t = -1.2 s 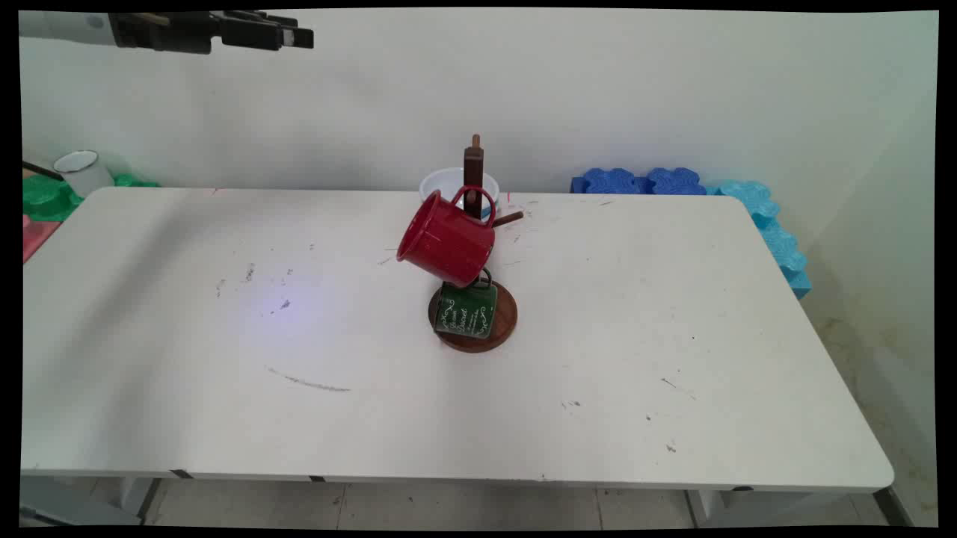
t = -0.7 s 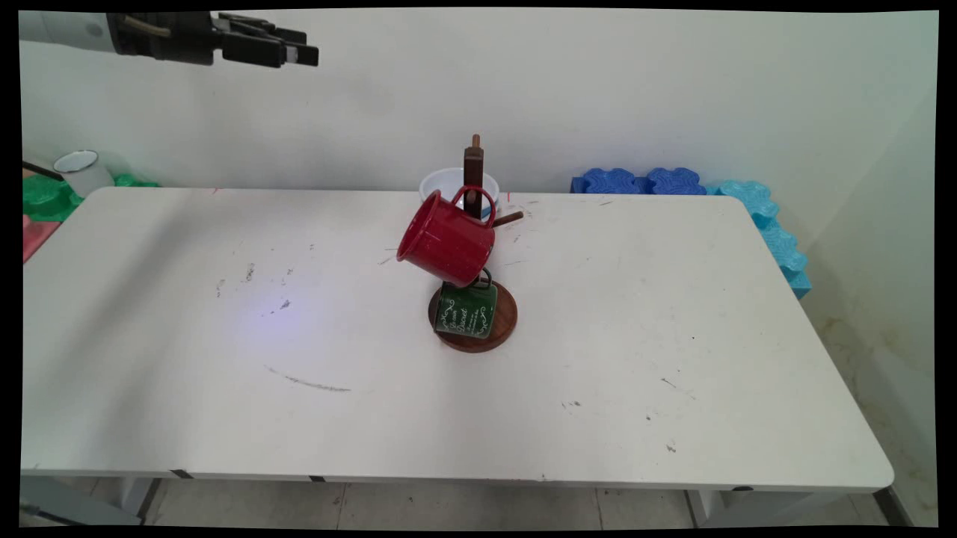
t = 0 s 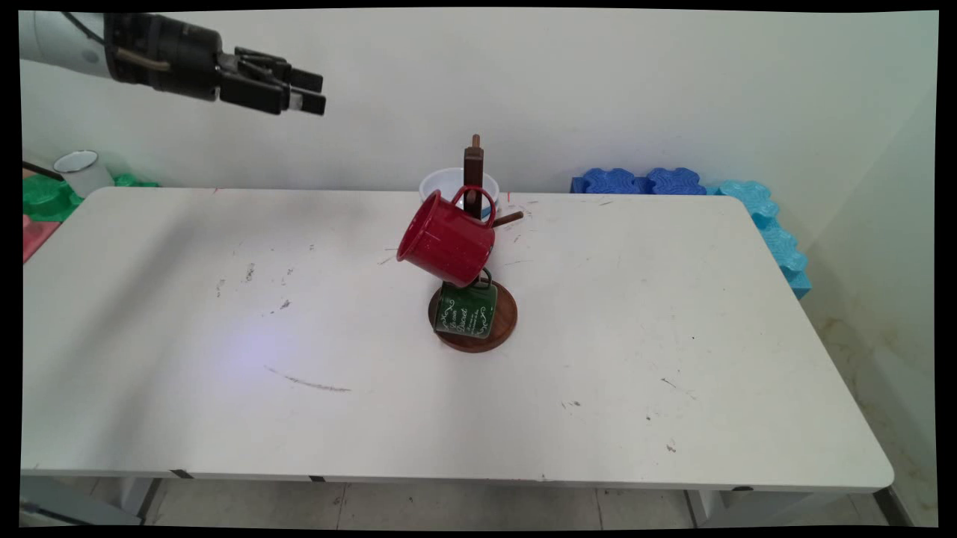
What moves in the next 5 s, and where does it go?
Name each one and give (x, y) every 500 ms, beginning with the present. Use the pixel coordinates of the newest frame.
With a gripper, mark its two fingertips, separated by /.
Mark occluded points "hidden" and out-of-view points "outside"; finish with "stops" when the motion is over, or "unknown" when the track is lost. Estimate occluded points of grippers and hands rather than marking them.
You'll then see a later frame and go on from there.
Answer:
black robot gripper: (325, 106)/(321, 84) (330, 145)/(334, 117) (339, 180)/(348, 148) (356, 209)/(366, 174) (377, 229)/(385, 193) (399, 245)/(404, 208) (420, 244)/(421, 218) (437, 235)/(434, 226) (439, 236)/(436, 227) (437, 239)/(434, 229) (432, 243)/(429, 232)

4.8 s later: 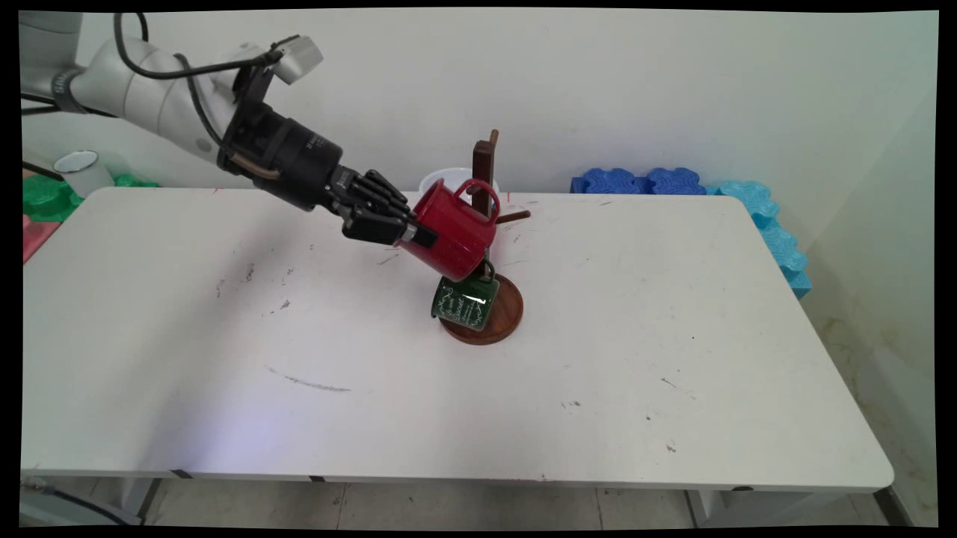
red mug: (450, 230) (447, 233) (443, 239) (416, 243) (381, 240) (355, 231) (346, 223) (344, 220) (354, 228) (361, 235) (363, 242)
black robot gripper: (434, 242)/(431, 232) (430, 244)/(427, 233) (425, 250)/(422, 239) (396, 257)/(395, 245) (361, 255)/(361, 243) (338, 246)/(338, 234) (332, 240)/(334, 229) (333, 238)/(336, 228) (343, 245)/(346, 236) (349, 254)/(352, 242) (351, 265)/(356, 241)

